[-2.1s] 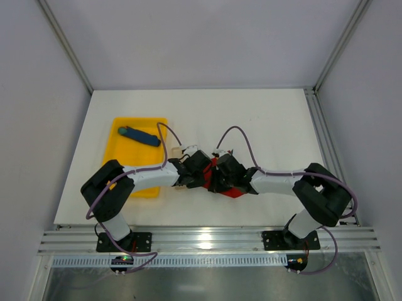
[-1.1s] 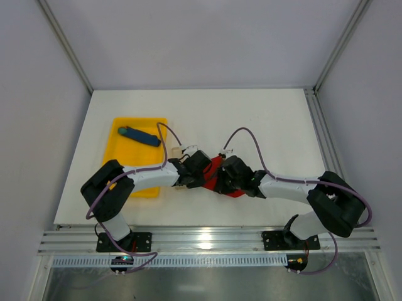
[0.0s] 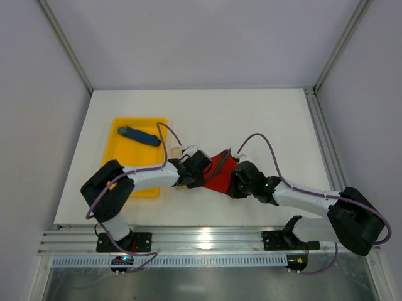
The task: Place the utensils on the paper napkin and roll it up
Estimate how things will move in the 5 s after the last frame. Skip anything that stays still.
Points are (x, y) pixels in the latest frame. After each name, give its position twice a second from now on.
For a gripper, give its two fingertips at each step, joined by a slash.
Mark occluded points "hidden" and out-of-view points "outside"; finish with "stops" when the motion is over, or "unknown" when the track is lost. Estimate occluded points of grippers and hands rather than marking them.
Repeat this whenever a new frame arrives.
robot's left gripper: (200, 183)/(200, 183) (200, 183)/(200, 183) (196, 184)/(199, 184) (217, 181)/(220, 181) (220, 184)/(222, 184) stops
robot's right gripper: (228, 192)/(228, 192) (230, 192)/(231, 192) (231, 192)/(231, 192) (232, 193)/(233, 193) (232, 193)/(236, 193) (237, 179)/(253, 184) (245, 180)/(259, 187) (239, 176)/(253, 184) (233, 175)/(246, 180) (231, 174)/(242, 176) (234, 176)/(242, 177)

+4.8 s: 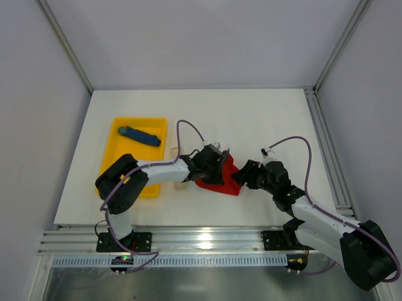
red paper napkin: (222, 176) (222, 176) (222, 176) (221, 176) (219, 175) (217, 175) (215, 174) stops
robot's left gripper: (221, 183)/(223, 183) (221, 183)/(223, 183) (221, 183)/(223, 183) (221, 183)/(223, 183) (219, 183)/(222, 183) (219, 183)/(222, 183) (219, 183)/(222, 182) (219, 182)/(222, 182) (213, 182)/(218, 181) (206, 177)/(211, 177) (201, 179)/(205, 179)
robot's right gripper: (232, 175)/(242, 177) (236, 177)/(243, 178) (235, 177)/(242, 178) (243, 178)/(243, 178) (239, 174)/(239, 174) (232, 171)/(232, 171) (225, 168)/(225, 168) (222, 167)/(222, 167) stops

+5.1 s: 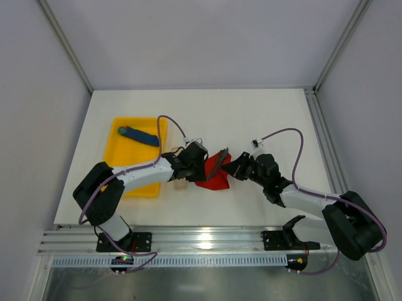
robot's left gripper: (202, 179)/(205, 179) (202, 184)/(204, 184) (201, 184)/(204, 183) (199, 183)/(203, 183) (198, 175)/(204, 174) (199, 174)/(205, 174) (197, 178)/(206, 176) (199, 178)/(207, 175) (206, 177)/(214, 175) (207, 179)/(215, 177) (213, 176)/(221, 174)
robot's right gripper: (222, 167)/(222, 167) (218, 165)/(218, 165) (208, 168)/(208, 168) (204, 171)/(204, 171) (202, 171)/(205, 172) (201, 170)/(206, 171) stops

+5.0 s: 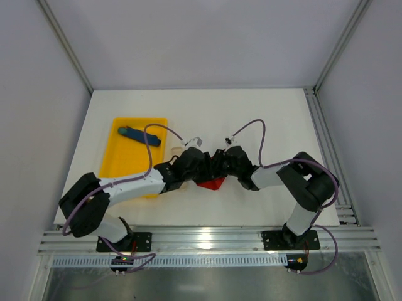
robot's left gripper: (213, 176)/(220, 174) (213, 180)/(220, 178) (212, 180)/(218, 178) (214, 180)/(218, 178) (217, 179)/(217, 179) (207, 181)/(208, 180) (203, 182)/(203, 182) (200, 186)/(200, 186) (197, 187)/(197, 187) stops
robot's right gripper: (202, 168)/(205, 169) (202, 168)/(205, 169) (201, 168)/(205, 169) (202, 168)/(206, 169) (202, 167)/(205, 169) (202, 166)/(206, 167) (205, 162)/(210, 163) (208, 165)/(213, 165) (206, 159)/(210, 159) (199, 172)/(202, 172) (200, 173)/(203, 173)

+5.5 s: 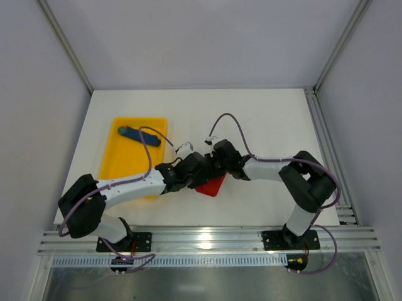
robot's right gripper: (204, 175)/(207, 174) (210, 181)/(212, 179) (210, 182)/(213, 181) (211, 182)/(214, 181) (212, 181)/(215, 179) (214, 184)/(217, 183) (214, 184)/(216, 183) (214, 184)/(216, 183) (215, 184)/(217, 183) (214, 190)/(216, 190) (213, 192)/(216, 191)

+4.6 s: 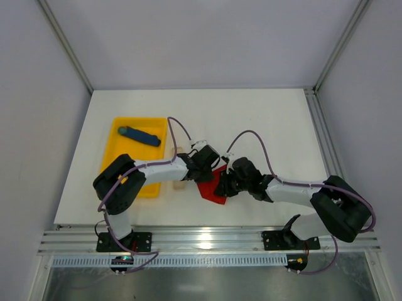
robot's left gripper: (208, 179)/(209, 179) (208, 179)/(208, 179) (208, 179)/(208, 178) (205, 176)/(211, 176) (215, 176)/(217, 176) (213, 182)/(214, 182) stops
robot's right gripper: (214, 193)/(217, 192) (213, 192)/(215, 191) (215, 200)/(217, 199) (215, 200)/(217, 199) (214, 200)/(216, 199) (215, 193)/(217, 193) (217, 173)/(218, 173) (221, 177)/(222, 177) (223, 173)/(223, 173) (223, 169)/(224, 169) (224, 162)/(224, 162)

